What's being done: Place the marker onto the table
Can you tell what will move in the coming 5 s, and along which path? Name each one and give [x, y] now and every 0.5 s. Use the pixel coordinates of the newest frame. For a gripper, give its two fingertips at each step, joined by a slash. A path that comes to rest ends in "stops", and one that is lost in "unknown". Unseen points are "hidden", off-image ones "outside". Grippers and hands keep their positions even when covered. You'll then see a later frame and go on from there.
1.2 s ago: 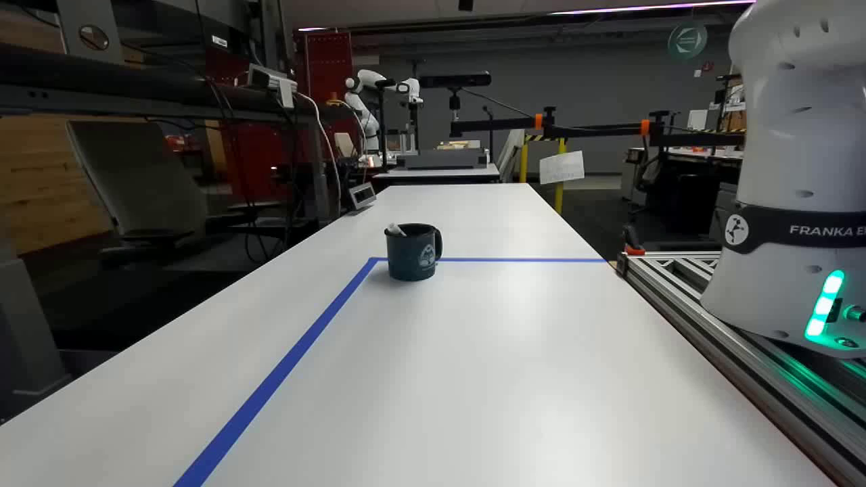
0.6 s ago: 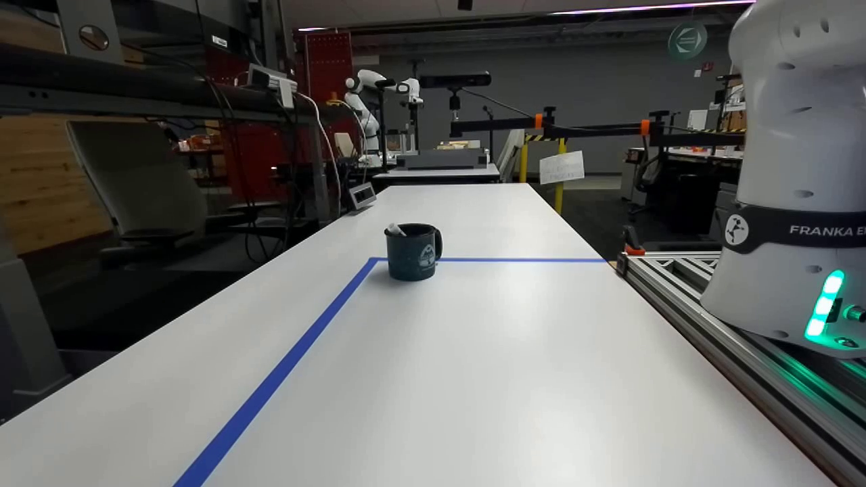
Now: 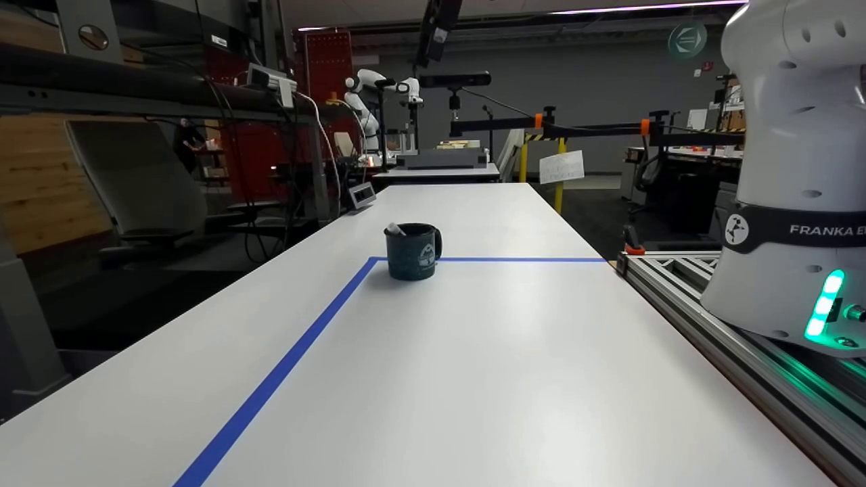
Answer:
gripper: [420, 67]/[432, 63] [416, 118]/[441, 111] [429, 154]/[455, 149] [425, 171]/[445, 171] [418, 190]/[435, 192] [411, 200]/[427, 206] [406, 205]/[422, 212] [404, 212]/[416, 219] [401, 216]/[409, 222] [391, 228]/[399, 233] [390, 229]/[394, 232]

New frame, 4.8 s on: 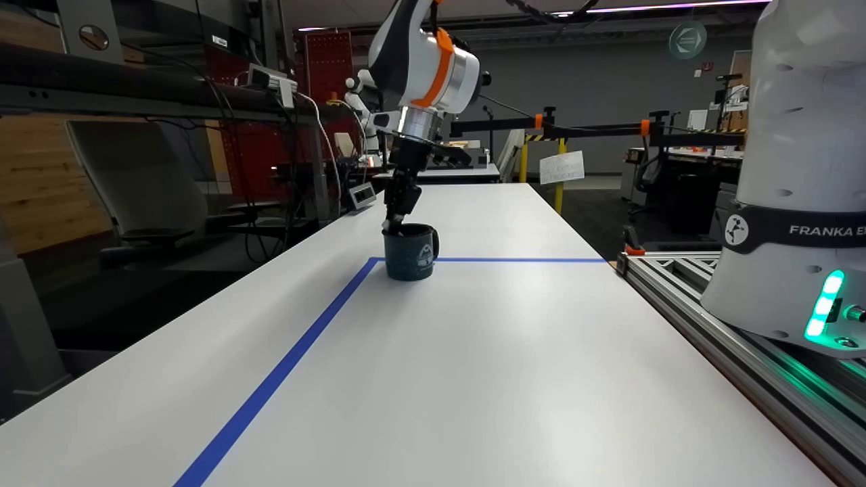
red and white marker: [405, 245] [403, 245] [392, 218] [387, 223] [388, 248] [388, 274] [377, 284] [372, 292] [377, 300] stops
gripper: [390, 228]/[394, 231] [390, 229]/[393, 232] [378, 200]/[381, 203] [363, 189]/[369, 190] [368, 217]/[376, 217] [374, 266]/[384, 267] [360, 284]/[370, 285] [359, 295]/[370, 296] [361, 301]/[384, 301] [343, 261]/[390, 261] [345, 215]/[376, 216]

